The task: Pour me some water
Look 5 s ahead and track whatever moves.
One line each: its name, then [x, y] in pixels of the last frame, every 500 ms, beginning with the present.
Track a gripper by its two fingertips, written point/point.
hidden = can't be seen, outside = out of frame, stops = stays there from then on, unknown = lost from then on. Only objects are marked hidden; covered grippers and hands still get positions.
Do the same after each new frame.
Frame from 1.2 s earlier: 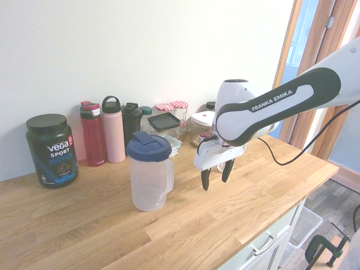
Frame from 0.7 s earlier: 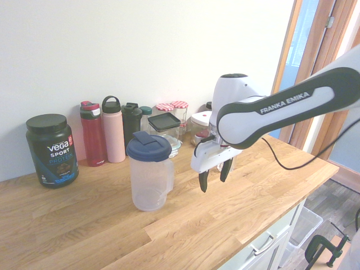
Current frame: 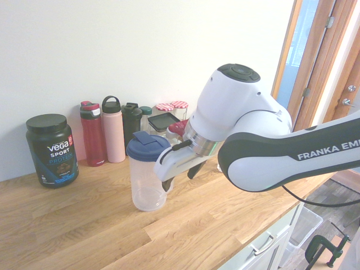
clear pitcher with blue lid: [150, 171] [150, 171] [150, 171] [148, 170] [149, 169] [178, 165] [239, 162] [275, 155] [267, 139] stops
robot gripper: [166, 191]/[190, 178] [163, 187]/[183, 175] [159, 182]/[177, 173] [159, 179]/[170, 173] [164, 176]/[169, 173] [194, 170]/[198, 168] [258, 162]/[261, 160] [294, 151]/[296, 149] [281, 130]/[283, 128] [280, 124]/[283, 122] [276, 123]/[279, 121]

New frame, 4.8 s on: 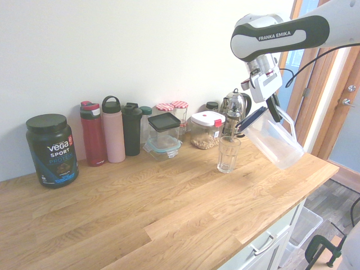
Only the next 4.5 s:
clear pitcher with blue lid: [271, 138] [268, 141] [270, 131] [260, 133] [251, 134] [252, 146] [224, 154] [195, 159] [172, 163] [150, 167]
clear drinking glass: [228, 155] [228, 155] [228, 155] [228, 155] [222, 154] [220, 154] [220, 154] [220, 154] hidden hidden
robot gripper: [278, 122]/[281, 120] [272, 125]/[275, 123] [280, 117]/[283, 115] [275, 124]/[277, 123] [268, 129]/[270, 127] [270, 142]/[272, 140] [243, 154]/[246, 152] [212, 163]/[217, 160] [188, 168]/[193, 165] [164, 173]/[169, 170]

